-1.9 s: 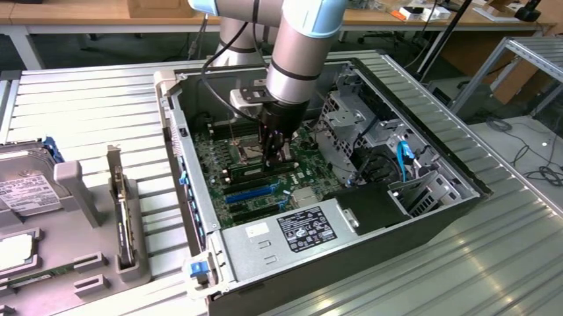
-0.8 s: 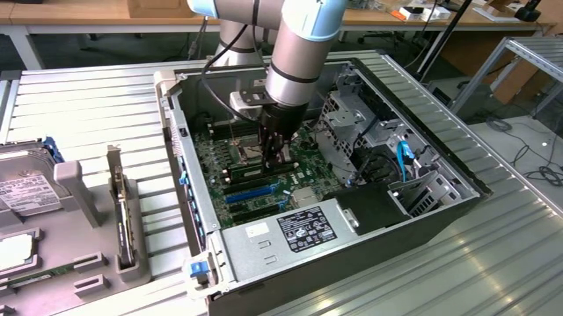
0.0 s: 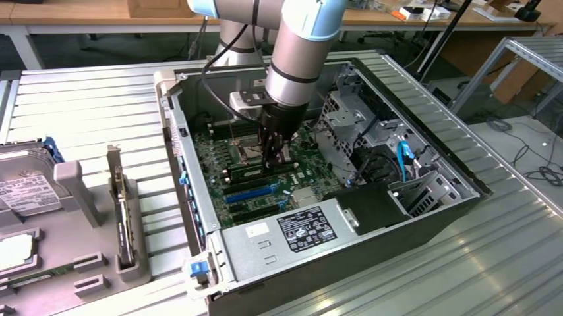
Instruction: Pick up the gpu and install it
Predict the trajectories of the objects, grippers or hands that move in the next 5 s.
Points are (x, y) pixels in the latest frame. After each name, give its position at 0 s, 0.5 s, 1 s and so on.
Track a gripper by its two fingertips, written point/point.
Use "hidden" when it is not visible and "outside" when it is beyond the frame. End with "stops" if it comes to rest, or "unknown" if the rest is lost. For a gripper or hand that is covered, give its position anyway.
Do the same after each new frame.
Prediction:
gripper: (264, 169)/(264, 171) (264, 169)/(264, 171) (262, 165)/(266, 174) (264, 159)/(268, 168) (267, 146)/(272, 155) (271, 138)/(276, 147) (273, 131)/(278, 140) (273, 131)/(278, 140) (273, 131)/(278, 140) (273, 131)/(278, 140) (275, 135)/(276, 136)

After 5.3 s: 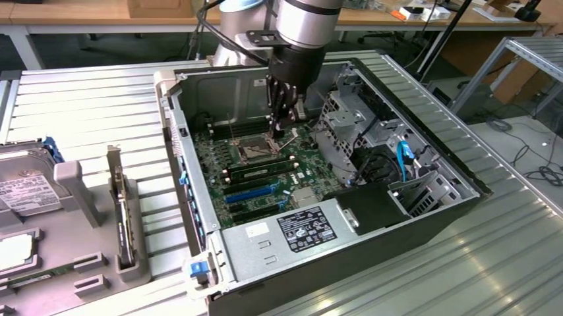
gripper: (276, 135)/(276, 135) (288, 133)/(288, 133) (295, 132)/(295, 132) (294, 135)/(294, 135) (294, 135)/(294, 135) (293, 139)/(293, 139) (292, 143)/(292, 143) (294, 144)/(294, 144) (293, 149)/(294, 149) (293, 151)/(293, 152) (292, 155)/(292, 155)

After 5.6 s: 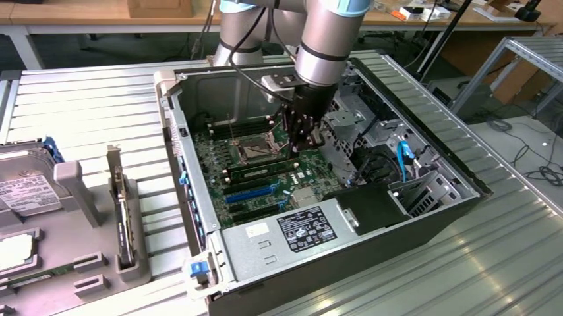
gripper: (292, 155)/(292, 156) (291, 157)/(292, 157) (291, 158)/(291, 158) (291, 159)/(291, 159) (291, 159)/(291, 159) (291, 159)/(291, 160) (291, 159)/(291, 159) (291, 159)/(291, 160) (291, 157)/(291, 157) (287, 158)/(287, 158) (273, 159)/(273, 159)

